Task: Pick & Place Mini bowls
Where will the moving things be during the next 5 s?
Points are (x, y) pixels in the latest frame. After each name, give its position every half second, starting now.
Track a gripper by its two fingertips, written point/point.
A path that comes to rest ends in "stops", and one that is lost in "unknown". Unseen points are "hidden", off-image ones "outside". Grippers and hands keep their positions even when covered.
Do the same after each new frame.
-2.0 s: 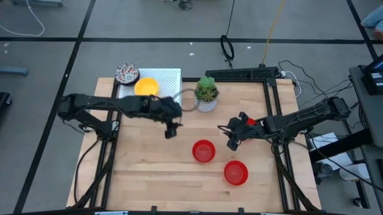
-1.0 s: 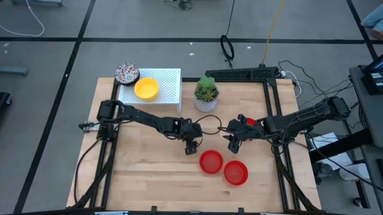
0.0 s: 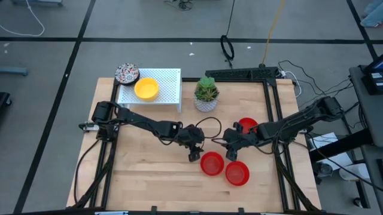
red mini bowl: (212, 164) (211, 163) (208, 161) (202, 152) (190, 113) (176, 76) (171, 72) (168, 74) stops
robot's left gripper: (202, 144)/(204, 151) (206, 146)/(208, 154) (206, 150)/(207, 155) (204, 145)/(204, 145) (189, 100)/(189, 100) (169, 66)/(170, 66) (165, 65)/(165, 65) (161, 67)/(162, 67) (159, 66)/(160, 66) (159, 66)/(160, 67) (159, 61)/(162, 63)
robot's right gripper: (221, 144)/(222, 140) (220, 150)/(222, 145) (221, 150)/(222, 145) (221, 150)/(222, 145) (221, 147)/(221, 142) (219, 138)/(220, 133) (219, 134)/(220, 129) stops

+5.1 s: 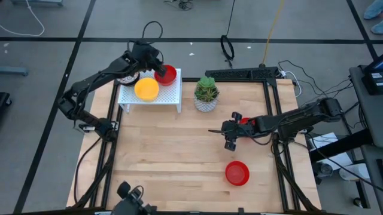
red mini bowl: (247, 128) hidden hidden hidden (224, 131) (204, 126) (191, 128) stops
robot's left gripper: (160, 60)/(163, 63) (176, 76)/(179, 82) (186, 102)/(186, 110) (187, 109)/(187, 118) (185, 119)/(183, 128) (184, 126)/(183, 135) (183, 132)/(181, 141) (182, 133)/(180, 142) (178, 133)/(176, 142) (188, 139)/(185, 146) (189, 136)/(187, 143)
robot's right gripper: (221, 133)/(222, 128) (239, 133)/(242, 129) (240, 137)/(244, 131) (241, 137)/(242, 135) (221, 140)/(221, 140) (200, 133)/(200, 133) (190, 137)/(190, 137) (192, 139)/(192, 132) (216, 159)/(216, 152) (230, 178)/(229, 171) (234, 183)/(234, 176)

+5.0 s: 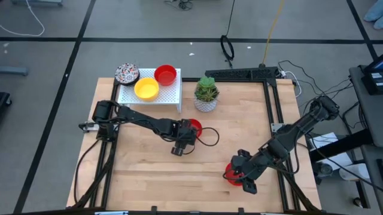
red mini bowl: (191, 129) (188, 118) (182, 104) (168, 73) (165, 68) (165, 69) (163, 71) stops
robot's left gripper: (189, 136)/(187, 143) (185, 141)/(185, 141) (183, 118)/(183, 118) (172, 83)/(172, 84) (170, 76)/(170, 76) (171, 76)/(171, 77) (168, 78)/(169, 79) (166, 74)/(169, 79) (168, 78)/(173, 85) (175, 90)/(178, 98) (178, 99)/(180, 108)
robot's right gripper: (234, 183)/(234, 176) (234, 183)/(234, 176) (233, 181)/(231, 174) (229, 173)/(228, 166) (226, 169)/(225, 162) (226, 168)/(225, 161) (224, 165)/(223, 158) (224, 165)/(224, 158) (236, 178)/(236, 172) (237, 168)/(237, 161) (234, 165)/(234, 160)

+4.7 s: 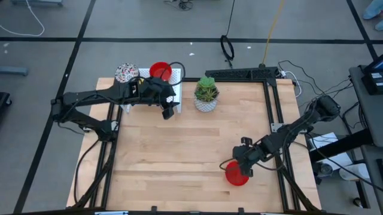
red mini bowl: (237, 173) (237, 173) (215, 157) (193, 141) (185, 135) (184, 137) (185, 137) (186, 136) (186, 136) (186, 136) (184, 133)
robot's left gripper: (176, 94)/(179, 102) (179, 103)/(181, 111) (179, 116)/(180, 125) (173, 121)/(173, 131) (171, 122)/(171, 131) (170, 122)/(170, 132) (171, 130)/(170, 139) (182, 137)/(180, 146) (184, 143)/(182, 151) (184, 145)/(183, 150) (183, 144)/(183, 145)
robot's right gripper: (237, 163)/(237, 157) (233, 163)/(233, 161) (214, 145)/(214, 145) (191, 131)/(191, 131) (186, 125)/(186, 125) (185, 126)/(186, 122) (206, 127)/(207, 123) (224, 127)/(225, 123) (232, 129)/(232, 125) (235, 124)/(236, 119) (237, 121)/(238, 117)

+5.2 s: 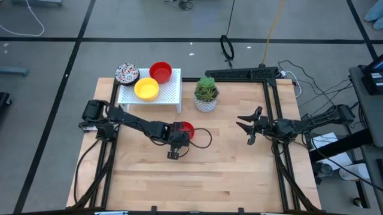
red mini bowl: (184, 132) (180, 107) (170, 86) (159, 64) (158, 66) (158, 67) (159, 68) stops
robot's left gripper: (183, 143)/(183, 143) (183, 121)/(183, 121) (172, 80)/(173, 81) (167, 73)/(167, 73) (164, 74)/(165, 75) (164, 74)/(165, 75) (166, 76)/(167, 77) (167, 77)/(168, 78) (166, 74)/(169, 78) (158, 65)/(163, 72) (143, 63)/(148, 70)

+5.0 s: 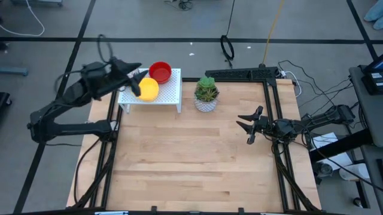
robot's left gripper: (143, 63)/(148, 70) (139, 95)/(140, 102) (156, 112)/(156, 120) (157, 116)/(158, 122) (156, 115)/(158, 121) (156, 115)/(158, 121) (154, 111)/(156, 117) (146, 100)/(148, 105) (136, 91)/(138, 95) stops
robot's right gripper: (237, 121)/(238, 117) (237, 121)/(238, 117) (237, 121)/(239, 117) (240, 118)/(242, 114) (247, 114)/(248, 109) (249, 112)/(251, 108) (246, 108)/(248, 104) (252, 96)/(255, 94) (258, 89)/(262, 88) (260, 88)/(264, 86) (265, 85)/(269, 84)

